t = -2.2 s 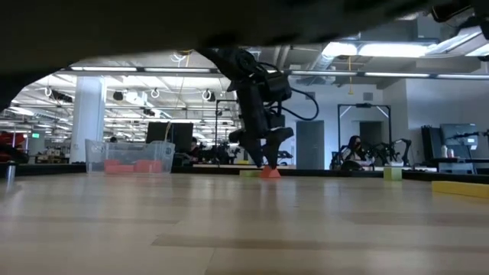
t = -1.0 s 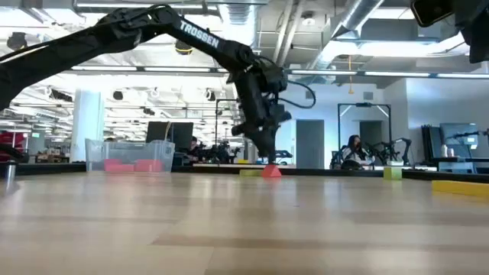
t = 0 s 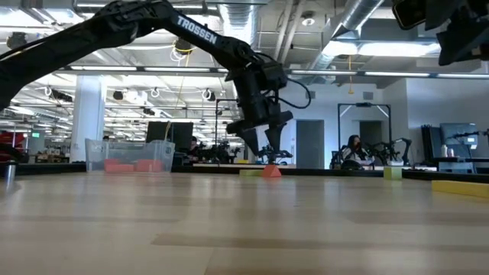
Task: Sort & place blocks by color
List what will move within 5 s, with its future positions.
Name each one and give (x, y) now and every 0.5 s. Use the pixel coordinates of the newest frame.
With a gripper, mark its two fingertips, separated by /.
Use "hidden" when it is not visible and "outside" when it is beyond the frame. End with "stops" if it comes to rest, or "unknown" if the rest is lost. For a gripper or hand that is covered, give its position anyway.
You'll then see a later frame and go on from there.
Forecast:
red triangular block: (271, 171) hidden (271, 171) (271, 171) (270, 171) (265, 171) (257, 171) (250, 156) (244, 133) (223, 117) (144, 127)
flat green block: (251, 173) hidden hidden hidden (251, 173) (250, 173) (245, 173) (240, 172) (235, 172) (230, 172) (230, 172)
robot's left gripper: (257, 154)/(275, 153) (263, 168)/(286, 164) (263, 170)/(279, 168) (263, 170)/(275, 168) (264, 169)/(274, 168) (262, 169)/(273, 165) (255, 171)/(264, 168) (238, 171)/(245, 170) (240, 162)/(244, 161) (222, 106)/(225, 105) (140, 124)/(145, 124)
robot's right gripper: (432, 30)/(447, 65) (437, 26)/(450, 63) (438, 24)/(451, 61) (438, 24)/(451, 61) (438, 24)/(451, 61) (438, 24)/(451, 61) (439, 23)/(450, 61) (438, 23)/(450, 61) (439, 23)/(450, 61) (419, 15)/(431, 54) (383, 12)/(394, 50)

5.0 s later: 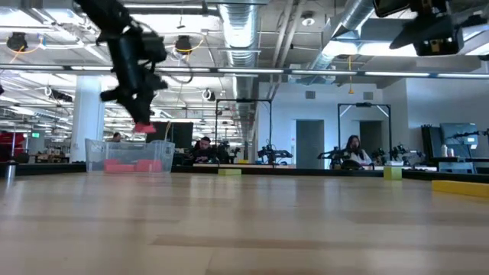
red triangular block: (144, 127) (128, 150) (130, 161) stops
flat green block: (230, 172) (230, 172) (230, 172) (230, 172) (230, 172) (227, 172) (221, 165) (216, 110) (209, 66) hidden hidden
robot's left gripper: (140, 124)/(145, 124) (122, 148)/(133, 150) (136, 132)/(151, 133) (200, 136)/(215, 132) (220, 166)/(234, 165) (218, 171)/(231, 171) (216, 173)/(220, 173) (217, 119)/(220, 118) (187, 35)/(188, 30) outside outside
robot's right gripper: (383, 12)/(394, 50) (376, 14)/(388, 50) (381, 11)/(390, 49) (381, 12)/(390, 50) (381, 12)/(390, 50) (382, 12)/(390, 50) (382, 12)/(390, 50) (382, 13)/(389, 50) (350, 29)/(361, 58) (314, 36)/(325, 59) (308, 43)/(318, 64)

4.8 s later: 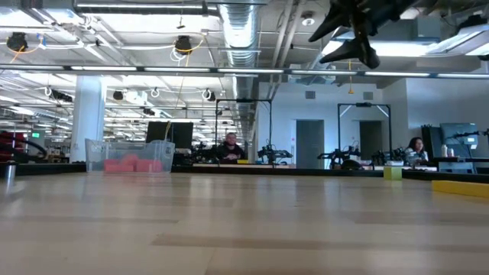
long yellow block: (465, 189) (465, 189) (465, 189) (465, 189) (465, 189) (465, 189) (465, 189) (468, 184) (469, 184) (464, 129) (461, 88)
robot's left gripper: outside outside outside outside (137, 29)/(125, 2) (186, 26)/(184, 8) (193, 62)/(192, 41) (190, 72)/(189, 51) (189, 73)/(189, 52) (190, 74)/(190, 55) (190, 75)/(192, 56)
robot's right gripper: (309, 41)/(320, 63) (309, 41)/(318, 63) (310, 40)/(319, 63) (310, 40)/(319, 63) (331, 39)/(343, 67) (462, 119)/outside (462, 172)/(487, 168) (462, 197)/(486, 191) (473, 193)/(481, 190) (458, 168)/(463, 167) outside

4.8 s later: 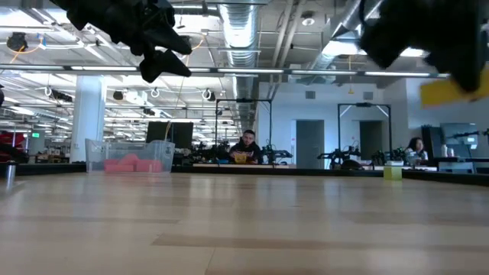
robot's left gripper: (190, 73)/(190, 54) (195, 70)/(197, 52) (199, 64)/(201, 47) (199, 65)/(201, 47) (199, 65)/(201, 47) (196, 69)/(202, 54) (194, 73)/(201, 56) (190, 78)/(199, 59) stops
robot's right gripper: (473, 102)/(476, 104) outside outside outside outside (396, 84)/(417, 95) (378, 134)/(395, 135) (383, 167)/(399, 164) (384, 171)/(401, 166) (385, 169)/(402, 166) (373, 165)/(389, 164)

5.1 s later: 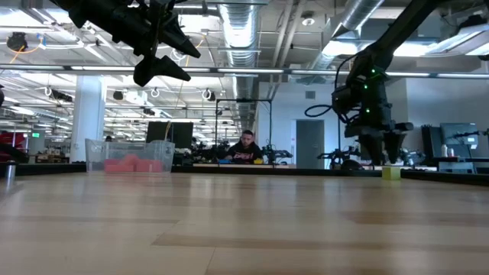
green cube: (391, 173) (391, 173) (391, 173) (390, 173) (389, 173) (389, 173) (389, 173) (389, 173) (390, 173) (392, 174) (380, 163)
robot's right gripper: (379, 166)/(395, 163) (380, 166)/(398, 165) (376, 166)/(394, 165) (378, 170)/(394, 166) (345, 147)/(360, 148) (383, 133)/(407, 134) (382, 152)/(408, 156) (374, 172)/(399, 174) (378, 180)/(407, 180) (376, 178)/(404, 179) (374, 178)/(389, 178)

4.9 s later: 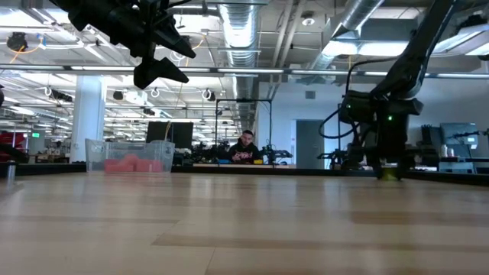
green cube: (390, 174) (342, 120) (294, 65) (267, 63) (246, 61) (248, 58) (238, 53) (200, 57) hidden hidden hidden
robot's left gripper: (188, 80)/(194, 59) (190, 75)/(195, 51) (223, 62)/(233, 32) (251, 66)/(255, 36) (250, 71)/(257, 40) (251, 65)/(254, 52) (250, 66)/(253, 53) (176, 66)/(182, 53) outside outside outside
robot's right gripper: (378, 179)/(393, 180) (321, 140)/(332, 148) (284, 61)/(286, 73) (257, 59)/(259, 67) (237, 65)/(240, 72) (239, 64)/(242, 72) (247, 59)/(251, 70) (293, 72)/(295, 81) (281, 75)/(284, 82) stops

